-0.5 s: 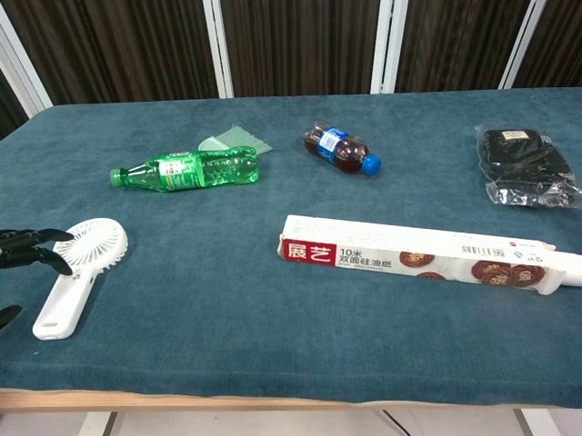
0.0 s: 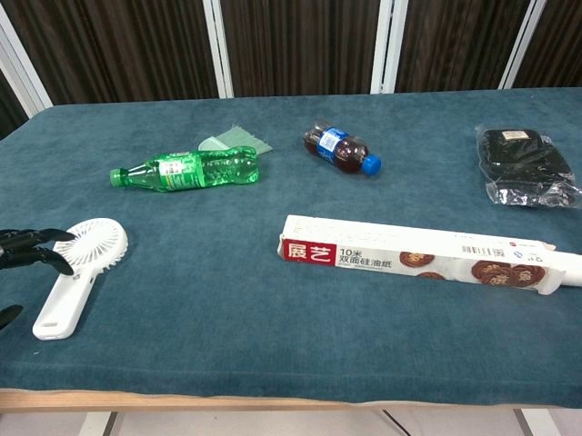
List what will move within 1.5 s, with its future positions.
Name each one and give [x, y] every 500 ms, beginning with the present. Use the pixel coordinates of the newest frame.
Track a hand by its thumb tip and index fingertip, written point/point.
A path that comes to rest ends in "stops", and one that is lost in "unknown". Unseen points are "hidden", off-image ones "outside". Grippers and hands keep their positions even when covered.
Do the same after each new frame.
black robot hand: [22, 308]/[72, 273] [25, 312]/[75, 277] [26, 311]/[78, 278] [21, 290]/[73, 236]

